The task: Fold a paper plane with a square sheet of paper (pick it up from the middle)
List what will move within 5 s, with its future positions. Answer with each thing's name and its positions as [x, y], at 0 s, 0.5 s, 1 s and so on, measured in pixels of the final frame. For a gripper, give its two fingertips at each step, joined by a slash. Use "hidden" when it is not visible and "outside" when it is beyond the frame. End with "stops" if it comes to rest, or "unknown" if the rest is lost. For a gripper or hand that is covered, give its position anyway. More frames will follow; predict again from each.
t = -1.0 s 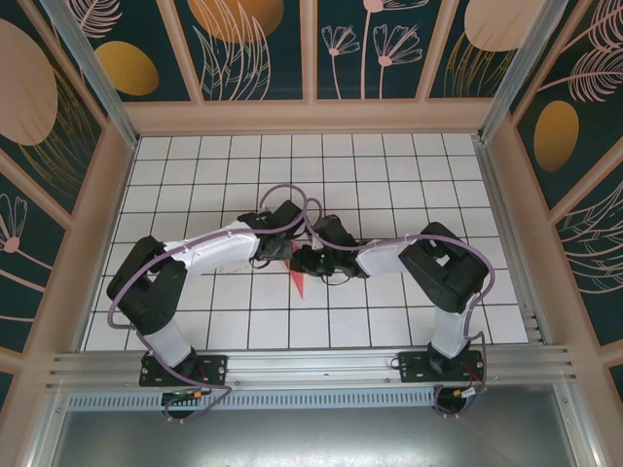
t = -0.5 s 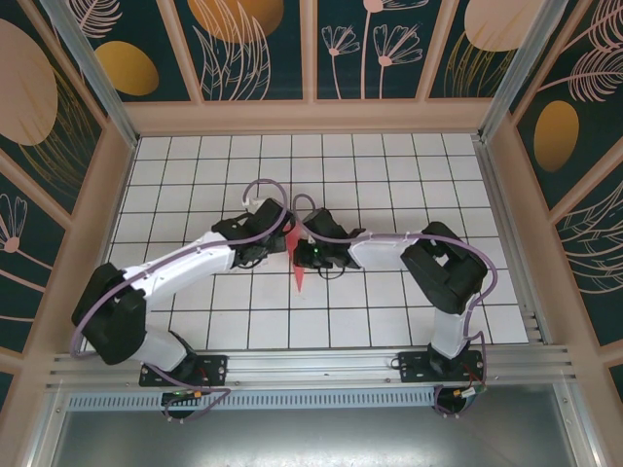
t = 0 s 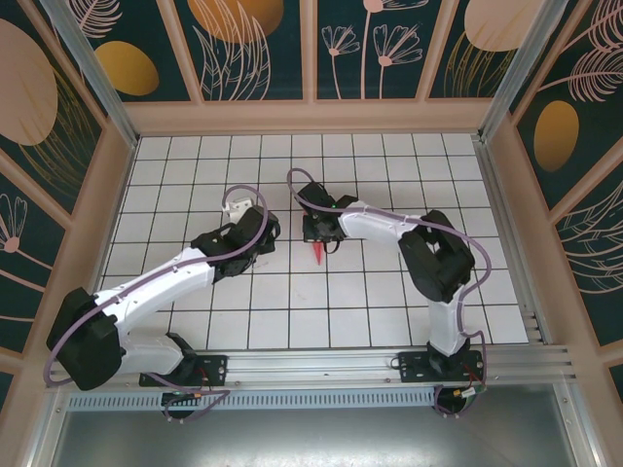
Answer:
robot's left gripper: [250, 236]/[264, 232] [248, 235]/[262, 231] [247, 235]/[262, 231] [246, 235]/[260, 230] [246, 235]/[260, 230] [245, 233]/[259, 228] [244, 232]/[258, 227] [228, 229]/[244, 224] [163, 237]/[197, 218] [145, 242]/[178, 224] [154, 228]/[189, 215]
robot's right gripper: [316, 233]/[318, 233] [318, 239]/[324, 239] [315, 239]/[325, 239] [314, 239]/[325, 239] [314, 238]/[325, 238] [311, 234]/[325, 233] [310, 220]/[329, 219] [352, 182]/[375, 186] [417, 203]/[439, 210] [424, 210]/[445, 214] [422, 213]/[449, 216]

